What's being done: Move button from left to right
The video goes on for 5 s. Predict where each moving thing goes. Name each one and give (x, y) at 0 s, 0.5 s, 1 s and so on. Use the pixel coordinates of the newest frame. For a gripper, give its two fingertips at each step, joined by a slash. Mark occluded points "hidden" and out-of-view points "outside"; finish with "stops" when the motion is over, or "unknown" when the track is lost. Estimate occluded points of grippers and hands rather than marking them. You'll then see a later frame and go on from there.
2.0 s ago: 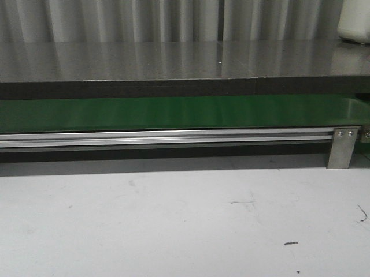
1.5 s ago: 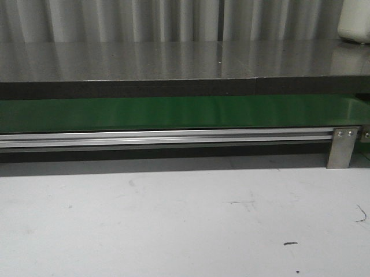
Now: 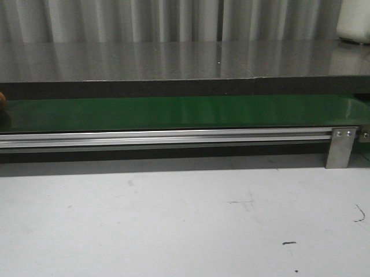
black push button with orange cap: (2, 104) (13, 106) (32, 107) (58, 106) (84, 105) (111, 105) (138, 104) (164, 104) (190, 103) (216, 102) (241, 102)

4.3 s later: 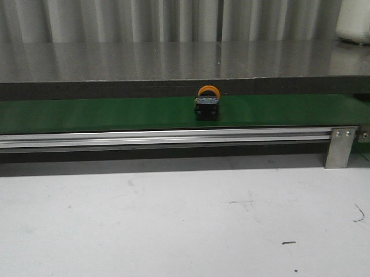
black push button with orange cap: (208, 103) (233, 102) (257, 101) (282, 100) (307, 100) (320, 99) hidden hidden hidden hidden hidden
black gripper: outside outside outside (329, 50)/(357, 52) (295, 91)/(338, 91) (298, 107)/(334, 106) outside outside outside outside outside

